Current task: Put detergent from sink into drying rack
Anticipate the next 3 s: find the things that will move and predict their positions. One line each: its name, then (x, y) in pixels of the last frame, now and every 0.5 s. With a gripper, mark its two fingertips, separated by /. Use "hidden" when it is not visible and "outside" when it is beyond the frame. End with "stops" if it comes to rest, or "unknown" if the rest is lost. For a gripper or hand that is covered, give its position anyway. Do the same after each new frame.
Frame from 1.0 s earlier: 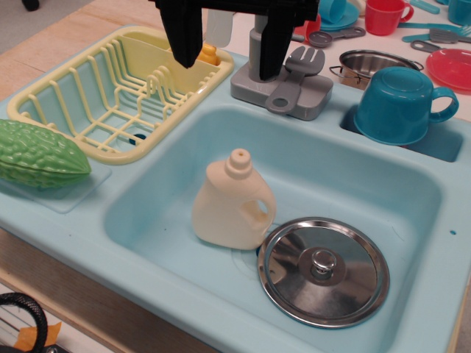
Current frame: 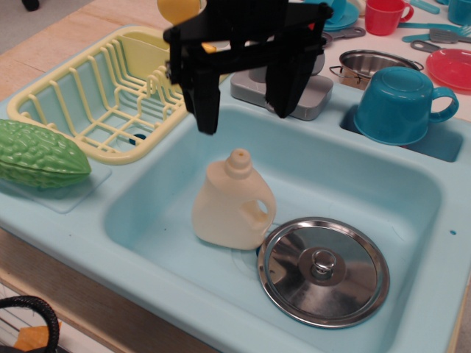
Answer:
cream detergent bottle: (233, 205) (233, 205) (235, 204) (233, 204) (221, 153) (149, 66) (135, 99)
black robot gripper: (208, 133)/(282, 117) (217, 158)/(279, 127) (226, 195)/(279, 155) (225, 208)/(268, 174) (210, 165)/(251, 138) (130, 67)/(174, 49) (94, 53)/(150, 29)

